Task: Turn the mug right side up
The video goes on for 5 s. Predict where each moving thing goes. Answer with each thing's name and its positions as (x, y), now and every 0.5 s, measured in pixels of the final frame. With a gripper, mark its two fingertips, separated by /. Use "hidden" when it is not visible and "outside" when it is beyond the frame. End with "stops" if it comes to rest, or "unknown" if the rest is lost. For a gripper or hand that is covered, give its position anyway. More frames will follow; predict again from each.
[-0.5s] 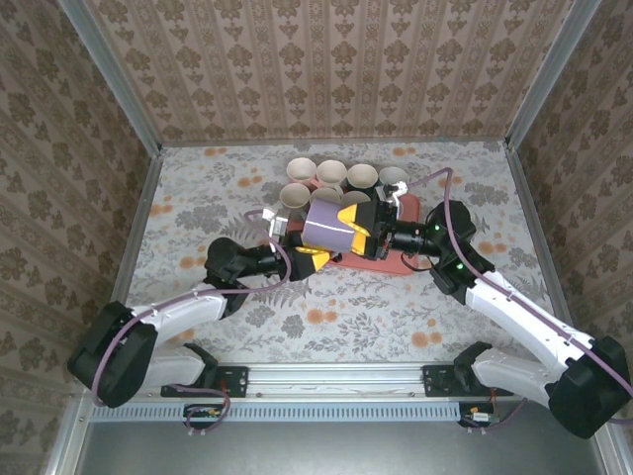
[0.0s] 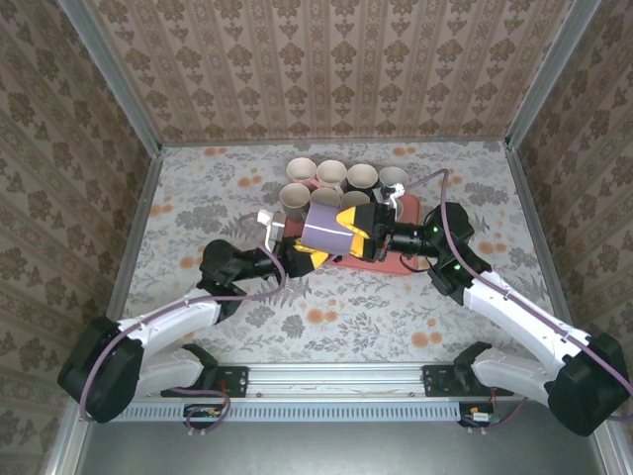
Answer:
purple mug: (328, 230) (343, 239) (357, 249) (372, 253) (380, 241) (376, 243) (374, 245) stops
robot's left gripper: (327, 250)/(327, 253) (317, 257)/(318, 260) (329, 264)/(332, 268) (352, 267)/(355, 271) (364, 249)/(367, 253) (356, 257)/(359, 261) (354, 257)/(357, 260) (350, 246)/(360, 256) (307, 199)/(339, 221) (206, 213)/(242, 221) (189, 231)/(223, 231)
robot's right gripper: (338, 220)/(336, 237) (352, 226)/(364, 239) (407, 227)/(439, 242) (429, 229)/(465, 243) (428, 234)/(464, 246) (428, 233)/(465, 243) (426, 235)/(463, 244) (424, 235)/(461, 243) (419, 230)/(458, 231) (405, 227)/(444, 222) (439, 236)/(475, 242)

